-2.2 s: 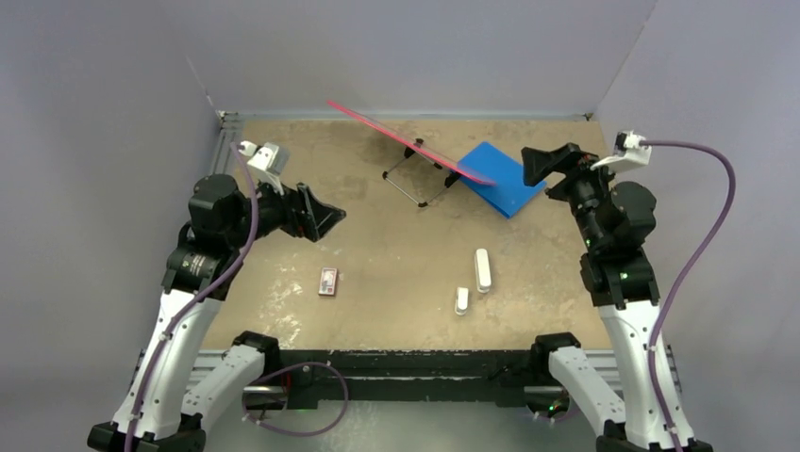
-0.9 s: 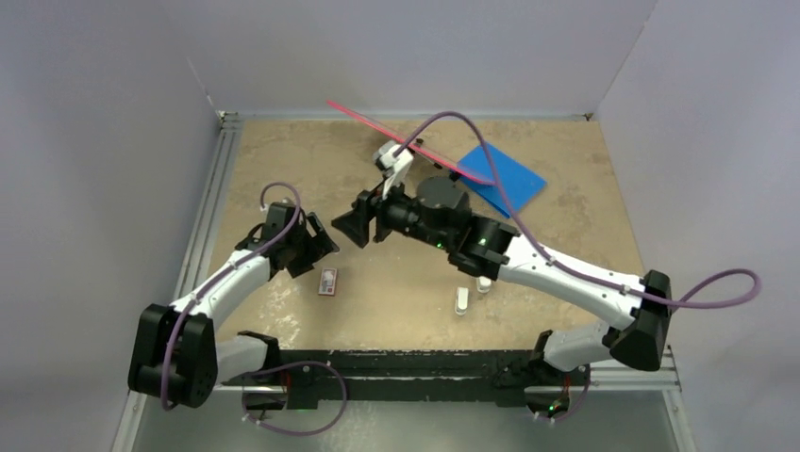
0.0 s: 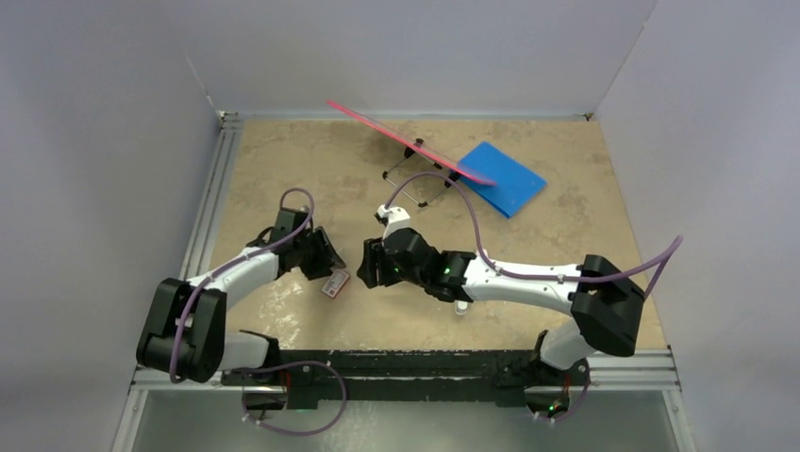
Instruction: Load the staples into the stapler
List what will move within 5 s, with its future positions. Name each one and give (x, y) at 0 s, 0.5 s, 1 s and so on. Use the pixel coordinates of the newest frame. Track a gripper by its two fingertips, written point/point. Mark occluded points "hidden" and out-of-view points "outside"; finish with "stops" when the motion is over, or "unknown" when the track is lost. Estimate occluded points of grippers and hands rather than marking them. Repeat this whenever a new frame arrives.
red and white staple box sleeve: (335, 283) (342, 289) (342, 290) (342, 290) (342, 290) (344, 290) (354, 290) stops
robot's left gripper: (333, 270)/(344, 264) (349, 274)/(358, 268) (310, 270)/(333, 255) (301, 277)/(318, 265) (304, 287)/(322, 273) (308, 290)/(329, 274) (337, 287)/(349, 278) (349, 285)/(357, 280) stops
robot's right gripper: (358, 272)/(376, 266) (372, 275)/(386, 270) (344, 282)/(356, 255) (340, 305)/(335, 279) (346, 304)/(340, 281) (342, 297)/(339, 284) (358, 296)/(357, 284) (361, 294)/(360, 283) (361, 295)/(360, 282) (355, 297)/(354, 281) (361, 289)/(361, 268)

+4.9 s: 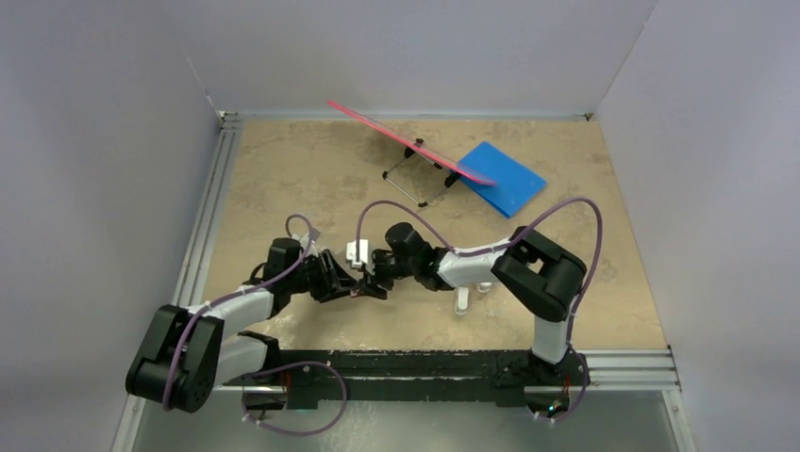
robot's right gripper: (357, 292)/(358, 271) (367, 290)/(366, 268) (365, 290)/(363, 268) (365, 291)/(364, 267) (366, 294)/(365, 279) (364, 294)/(363, 282) (364, 301)/(362, 279) (377, 296)/(375, 274) stops

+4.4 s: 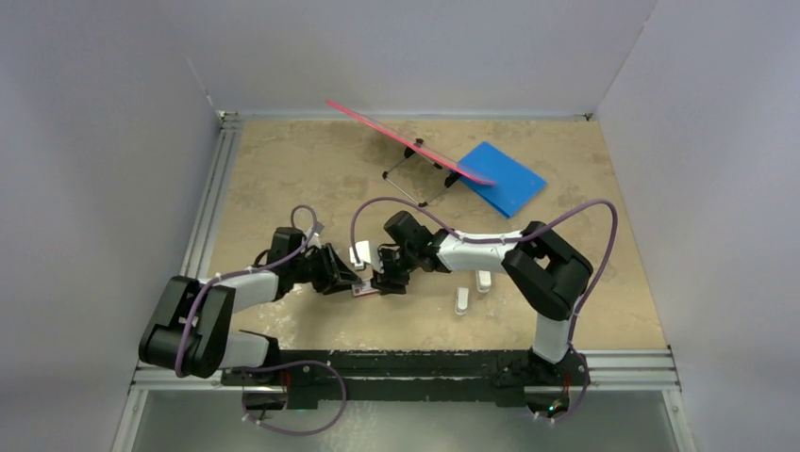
robot's left gripper: (355, 283)/(360, 279) (354, 281)/(360, 276) (351, 282)/(358, 277) (351, 284)/(356, 280) (353, 284)/(355, 283) (354, 284)/(354, 283) (350, 284)/(351, 284) (347, 282)/(348, 281) (335, 280)/(340, 276) (325, 270)/(338, 261) (329, 274)/(343, 267)
robot's right gripper: (380, 293)/(377, 275) (382, 295)/(380, 275) (383, 294)/(381, 279) (382, 293)/(381, 280) (382, 293)/(381, 280) (384, 293)/(383, 282) (388, 293)/(388, 282) (396, 293)/(395, 282) (401, 296)/(401, 282) (383, 268)/(389, 237) (366, 270)/(382, 249)

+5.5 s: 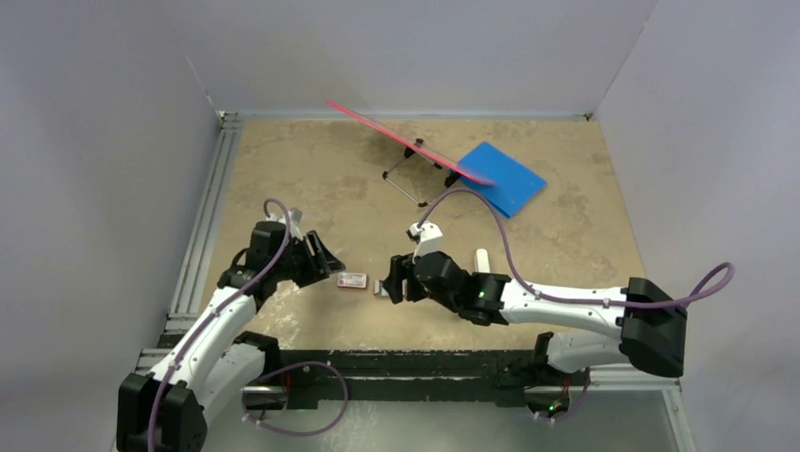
red and white staple box sleeve: (352, 281) (352, 281) (353, 280) (358, 262) (360, 241) stops
inner tray of staples: (390, 288) (390, 288) hidden hidden hidden hidden (388, 252) stops
robot's left gripper: (330, 273)/(343, 266) (340, 292)/(350, 289) (340, 298)/(350, 295) (356, 271)/(362, 268) (358, 250)/(364, 248) (343, 262)/(351, 260) (344, 263)/(362, 258) (353, 269)/(373, 265) (358, 275)/(376, 272) (359, 279)/(376, 276) (367, 283)/(384, 280)
robot's right gripper: (384, 283)/(407, 275) (392, 305)/(414, 297) (389, 300)/(408, 296) (385, 288)/(400, 285) (386, 261)/(400, 260) (390, 248)/(411, 249) (441, 270)/(468, 279) (454, 291)/(476, 300) (454, 295)/(472, 302) (457, 303)/(469, 306) (442, 292)/(449, 294)

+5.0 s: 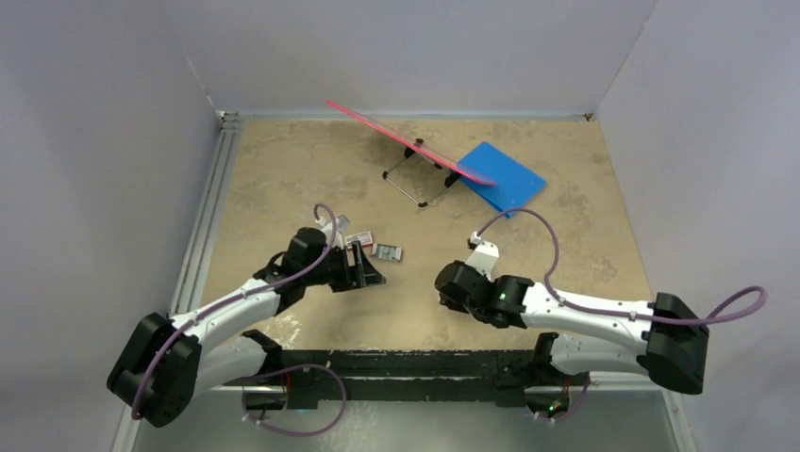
small white stapler: hidden (405, 273) (397, 277) (395, 278) (398, 278) (401, 280) (400, 282) (397, 285) (394, 286) stops
robot's left gripper: (366, 283)/(384, 280) (379, 297)/(390, 297) (385, 289)/(393, 291) (388, 288)/(390, 289) (390, 287)/(390, 287) (392, 291)/(393, 291) (392, 296)/(393, 296) stops
robot's right gripper: (442, 293)/(450, 295) (404, 277)/(410, 280) (394, 281)/(400, 285) (392, 286)/(398, 289) (401, 285)/(406, 288) (410, 282)/(415, 285) (418, 270)/(424, 275) (406, 266)/(421, 276) (393, 273)/(411, 284) (389, 278)/(401, 285) (391, 276)/(398, 280)

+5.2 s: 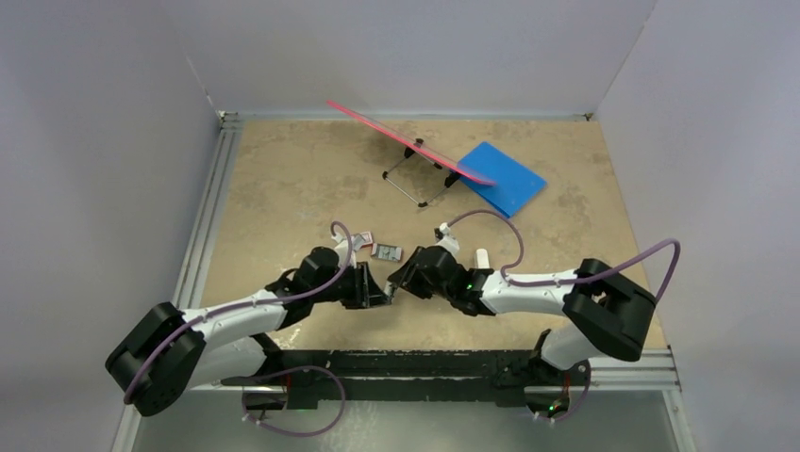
long white stapler: (482, 270) (482, 270) (482, 270) (482, 270) (482, 270) hidden (478, 270) (461, 274) (443, 277) (431, 279) (429, 280)
robot's left gripper: (384, 300)/(390, 300) (351, 283)/(366, 279) (323, 256)/(342, 250) (320, 256)/(339, 250) (312, 256)/(344, 249) (336, 252)/(367, 256) (347, 256)/(375, 262) (342, 255)/(372, 261) (370, 269)/(391, 279) (396, 291)/(406, 294) (406, 303)/(421, 305)
robot's right gripper: (391, 277)/(398, 281) (385, 287)/(394, 289) (383, 288)/(392, 288) (375, 287)/(395, 285) (397, 275)/(419, 276) (456, 256)/(485, 271) (471, 261)/(495, 278) (471, 269)/(481, 274) (440, 267)/(449, 271) (424, 280)/(432, 283) (425, 283)/(432, 287)

